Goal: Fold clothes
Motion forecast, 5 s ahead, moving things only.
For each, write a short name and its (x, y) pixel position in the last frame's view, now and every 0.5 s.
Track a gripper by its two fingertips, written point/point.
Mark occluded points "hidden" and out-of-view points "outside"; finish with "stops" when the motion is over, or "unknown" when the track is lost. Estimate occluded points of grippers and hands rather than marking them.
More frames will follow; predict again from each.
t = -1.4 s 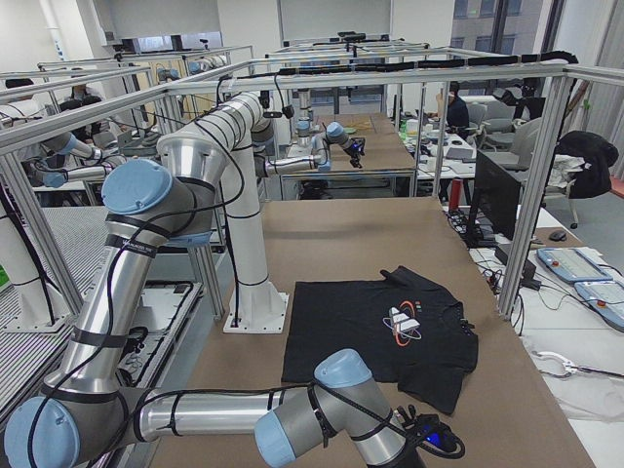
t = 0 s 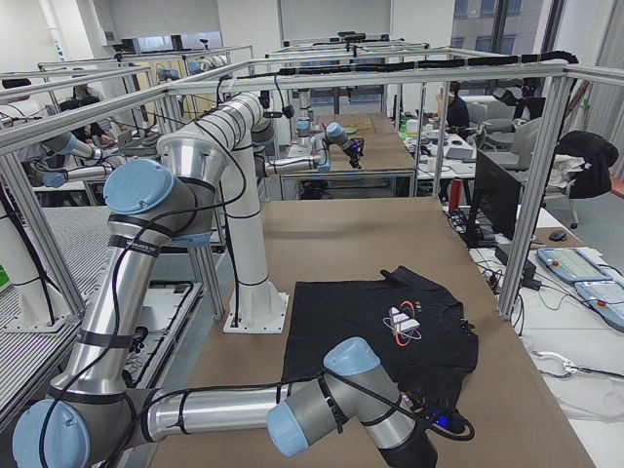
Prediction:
left gripper: outside outside (441, 413)/(449, 409) (443, 417)/(451, 412) (447, 422)/(454, 417) (450, 424)/(456, 419) (448, 418)/(453, 415) (447, 411)/(451, 410) (437, 391)/(441, 390) (428, 371)/(432, 370) (426, 359)/(430, 358)

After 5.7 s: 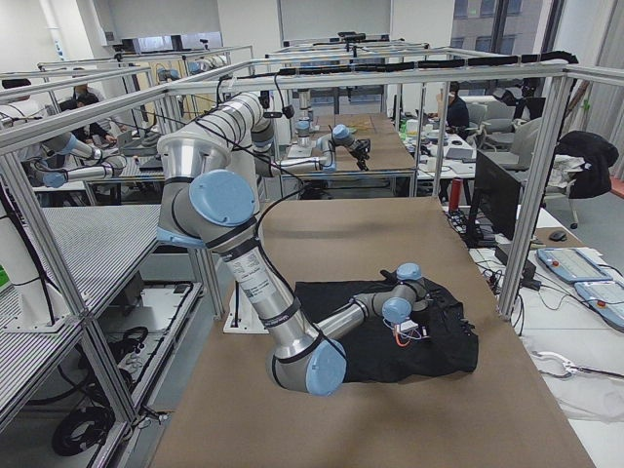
left gripper: (424, 342)/(428, 341) (420, 342)/(425, 341) (421, 346)/(427, 341) (418, 352)/(424, 347) (412, 359)/(417, 353) (394, 363)/(398, 357) (385, 361)/(388, 355) (376, 359)/(378, 352) (368, 357)/(370, 350) stops
right gripper: (361, 171)/(368, 170) (361, 171)/(368, 170) (361, 171)/(368, 170) (361, 171)/(368, 170) (361, 171)/(368, 170) (364, 175)/(370, 174) (375, 194)/(381, 193) (387, 213)/(391, 211) (397, 230)/(400, 228) (398, 245)/(401, 242) (399, 259)/(401, 256)

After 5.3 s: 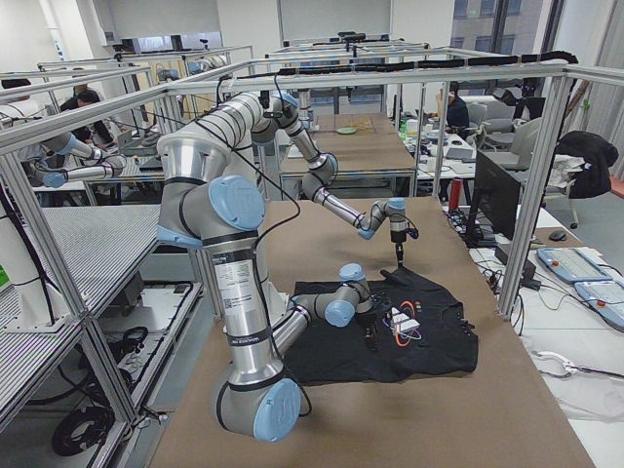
left gripper: (372, 352)/(374, 346) (372, 353)/(374, 347) (373, 354)/(375, 348) (374, 356)/(376, 350) (374, 358)/(376, 352) (374, 358)/(376, 352) (374, 356)/(376, 350) (372, 352)/(375, 346) (357, 348)/(360, 343) (315, 366)/(319, 361) (296, 374)/(301, 369)
right gripper: (400, 269)/(402, 265) (400, 266)/(403, 265) (402, 268)/(405, 267) (405, 273)/(408, 273) (407, 279)/(410, 278) (409, 285)/(413, 283) (403, 287)/(407, 284) (388, 285)/(394, 282) (359, 278)/(366, 276) (343, 274)/(351, 273) (339, 273)/(347, 272)

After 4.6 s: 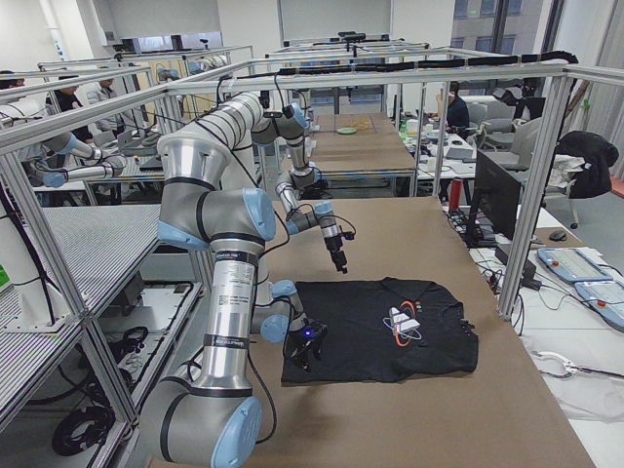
left gripper: (303, 371)/(307, 367) (294, 375)/(299, 370) (285, 378)/(290, 373) (277, 381)/(283, 377) (280, 380)/(284, 378) (280, 373)/(283, 372) (277, 368)/(280, 367) stops
right gripper: (339, 273)/(347, 272) (339, 273)/(347, 272) (339, 274)/(346, 273) (338, 274)/(346, 273) (338, 274)/(346, 273) (332, 272)/(342, 272) (312, 273)/(320, 274) (303, 276)/(310, 278) (297, 280)/(303, 282) stops

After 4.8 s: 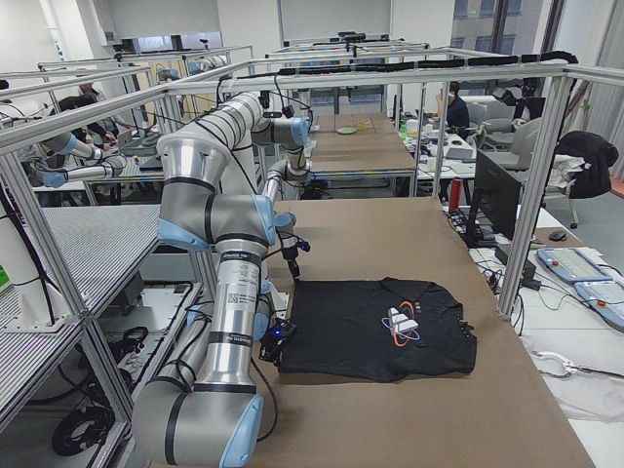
black printed t-shirt: (376, 330) (376, 329) (377, 329) (381, 328) (395, 326) (409, 326) (417, 327) (420, 327) stops
left gripper: (276, 367)/(279, 366) (276, 366)/(279, 365) (278, 363)/(281, 362) (298, 346)/(301, 345) (344, 340)/(347, 339) (390, 339)/(393, 338) (423, 339)/(426, 338) (442, 344)/(446, 342) (457, 351)/(463, 347) (450, 356)/(458, 352) (417, 361)/(425, 357)
right gripper: (295, 282)/(298, 282) (295, 279)/(298, 279) (297, 275)/(300, 275) (316, 264)/(319, 263) (344, 253)/(347, 252) (371, 247)/(374, 246) (390, 246)/(393, 245) (406, 251)/(411, 251) (422, 257)/(429, 258) (431, 258)/(440, 260) (435, 252)/(444, 254)

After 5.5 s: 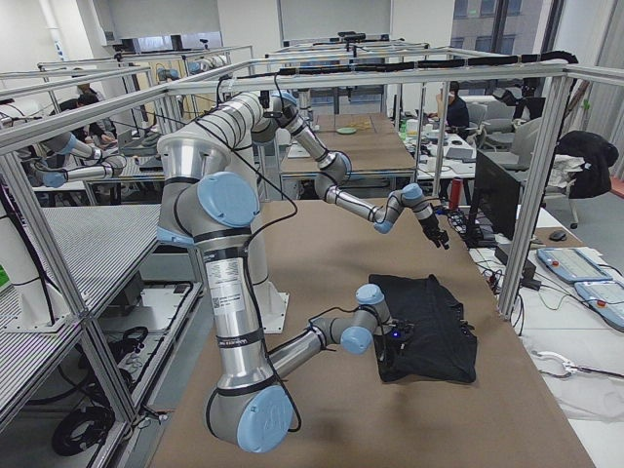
black printed t-shirt: (423, 329) (420, 330) (417, 331) (414, 332) (381, 335) (345, 337) stops
left gripper: (387, 366)/(395, 362) (381, 364)/(387, 361) (375, 362)/(380, 360) (369, 361)/(372, 359) (333, 345)/(336, 343) (296, 329)/(298, 327) (304, 331)/(307, 329) (312, 333)/(315, 331) (317, 334)/(319, 332) (319, 332)/(322, 330) (322, 329)/(325, 327)
right gripper: (438, 247)/(448, 249) (438, 246)/(448, 248) (439, 246)/(448, 247) (440, 246)/(448, 247) (439, 247)/(448, 248) (437, 249)/(447, 250) (412, 258)/(422, 260) (388, 269)/(396, 270) (368, 281)/(375, 280) (365, 282)/(370, 281) (364, 282)/(367, 281)

